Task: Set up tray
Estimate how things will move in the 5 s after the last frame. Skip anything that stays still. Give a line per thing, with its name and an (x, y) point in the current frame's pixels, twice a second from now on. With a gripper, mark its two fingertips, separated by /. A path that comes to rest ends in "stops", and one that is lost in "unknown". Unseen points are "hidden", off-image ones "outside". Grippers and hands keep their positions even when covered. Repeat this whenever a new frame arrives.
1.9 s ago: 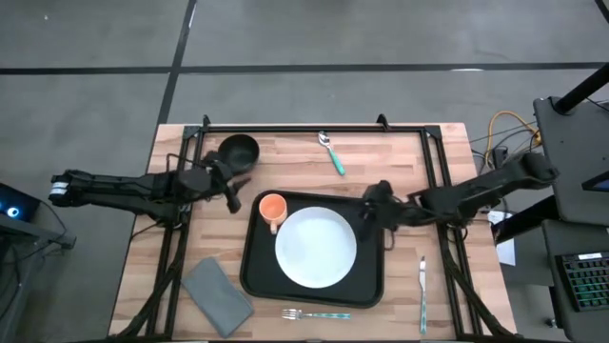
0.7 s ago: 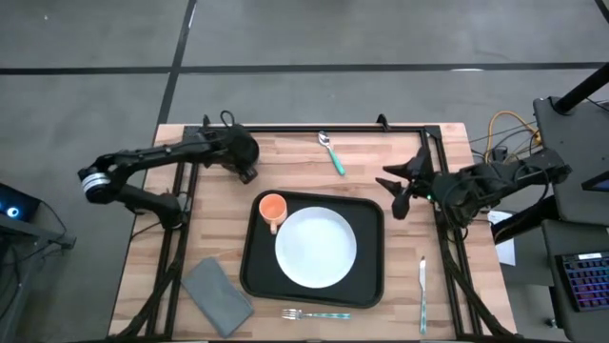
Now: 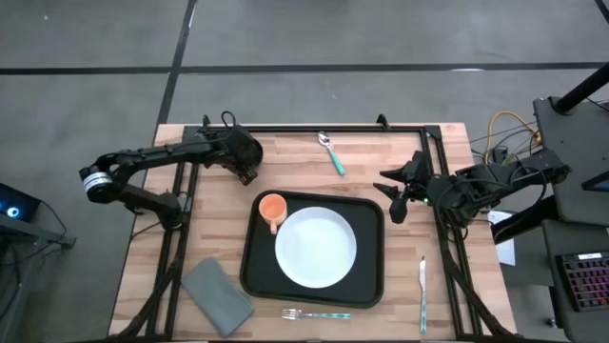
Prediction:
black bowl: (243, 153) (242, 153) (242, 154) (235, 154) (259, 158) (304, 190) (314, 208) (314, 220) (315, 233) stops
robot's left gripper: (245, 156)/(249, 161) (246, 163)/(250, 168) (245, 169)/(249, 174) (246, 171)/(246, 171) (266, 172)/(266, 172) (305, 219)/(305, 219) (319, 245)/(319, 245) (316, 255)/(316, 255) (317, 260)/(317, 263) (322, 257)/(321, 265) (289, 201)/(290, 210)
robot's right gripper: (374, 184)/(378, 174) (373, 186)/(378, 176) (373, 186)/(378, 176) (373, 186)/(378, 176) (373, 186)/(378, 176) (378, 180)/(382, 171) (384, 177)/(388, 169) (383, 178)/(387, 170) (383, 178)/(387, 170) (381, 180)/(385, 174) (365, 223)/(367, 219)

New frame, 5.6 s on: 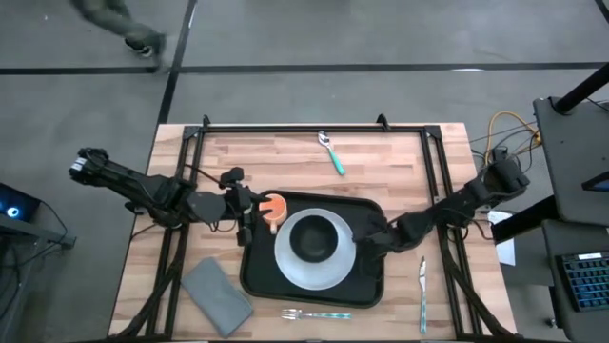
robot's left gripper: (270, 199)/(272, 207) (269, 198)/(270, 206) (253, 219)/(255, 226) (236, 253)/(238, 259) (205, 256)/(206, 263) (204, 251)/(205, 258) (208, 253)/(209, 260) (211, 259)/(213, 266) (212, 270)/(212, 270) (208, 261)/(208, 261) (213, 254)/(213, 254)
robot's right gripper: (356, 249)/(357, 245) (353, 251)/(353, 247) (346, 244)/(347, 239) (350, 241)/(351, 236) stops

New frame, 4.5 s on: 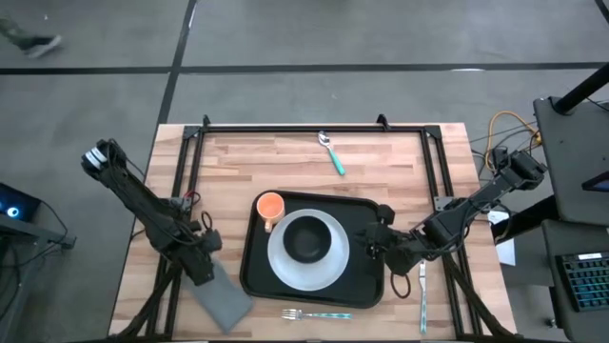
gray folded napkin: (218, 293) (219, 286) (219, 286) (218, 283) (218, 282) (218, 282) (218, 277) (222, 266) (226, 252) stops
robot's left gripper: (208, 261)/(208, 261) (213, 254)/(213, 254) (212, 254)/(212, 254) (212, 242)/(213, 245) (215, 252)/(218, 258) (210, 274)/(213, 280) (209, 261)/(212, 267) (219, 248)/(221, 254) (223, 239)/(226, 245) (213, 221)/(217, 226) (215, 208)/(219, 212)

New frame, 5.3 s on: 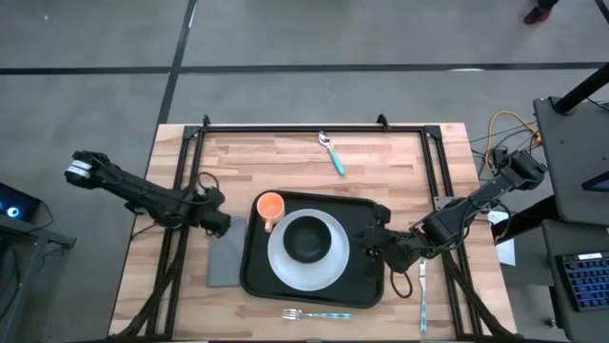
gray folded napkin: (226, 252) (226, 252) (226, 252) (227, 253) (227, 254) (227, 253) (227, 252) (227, 243) (226, 236) (231, 223) (254, 220)
robot's left gripper: (213, 209)/(217, 213) (222, 212)/(225, 217) (227, 211)/(230, 216) (225, 216)/(228, 222) (229, 223)/(231, 228) (229, 222)/(229, 222) (229, 218)/(229, 219) (232, 210)/(232, 210) (229, 203)/(229, 203) (231, 199)/(231, 199) (247, 195)/(247, 195)

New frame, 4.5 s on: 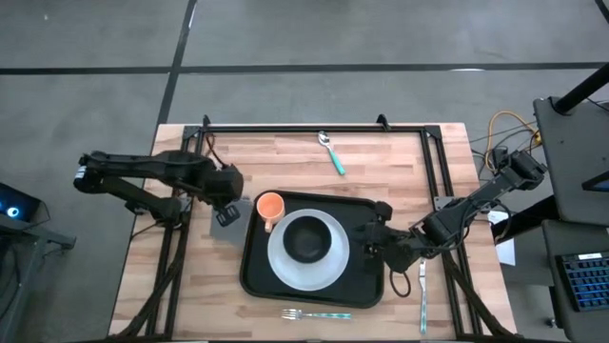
gray folded napkin: (231, 223) (254, 220) (279, 216) (293, 213) (297, 212) (298, 212) (299, 211) (299, 211) (303, 209) (322, 215) (345, 246)
robot's left gripper: (231, 199)/(231, 199) (247, 195)/(247, 195) (284, 194)/(284, 194) (287, 190)/(287, 190) (289, 188)/(289, 188) (293, 186)/(293, 186) (292, 186)/(292, 186) (293, 185)/(293, 185) (294, 184)/(294, 184) (280, 163)/(281, 170) (268, 158)/(269, 165)
robot's right gripper: (349, 237)/(351, 230) (349, 237)/(352, 226) (352, 225)/(358, 210) (344, 192)/(351, 176) (317, 180)/(324, 164) (300, 191)/(307, 175) (300, 194)/(306, 178) (299, 193)/(302, 184) (302, 186)/(303, 186) (325, 186)/(325, 186) (353, 228)/(353, 228)

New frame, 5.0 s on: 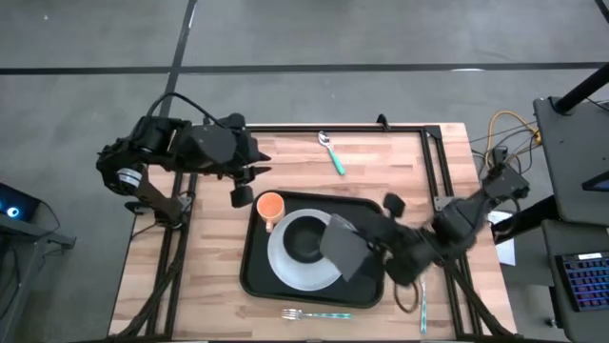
gray folded napkin: (345, 246) (363, 260) (371, 292) (370, 282) (368, 272) (376, 298) (378, 314) (378, 309) (373, 313) (364, 303) (367, 284)
robot's left gripper: (268, 158)/(269, 165) (264, 157)/(266, 164) (254, 151)/(255, 158) (255, 152)/(256, 159) (255, 152)/(256, 159) (255, 152)/(256, 159) (255, 152)/(256, 158) (255, 152)/(256, 159) (255, 152)/(256, 159) (255, 153)/(256, 159) (258, 159)/(259, 166)
robot's right gripper: (353, 228)/(353, 228) (369, 252)/(369, 252) (380, 280)/(380, 280) (379, 274)/(379, 274) (377, 268)/(377, 267) (384, 300)/(384, 300) (387, 299)/(387, 299) (392, 306)/(392, 306) (378, 310)/(378, 309) (370, 290)/(369, 290) (370, 259)/(370, 259)

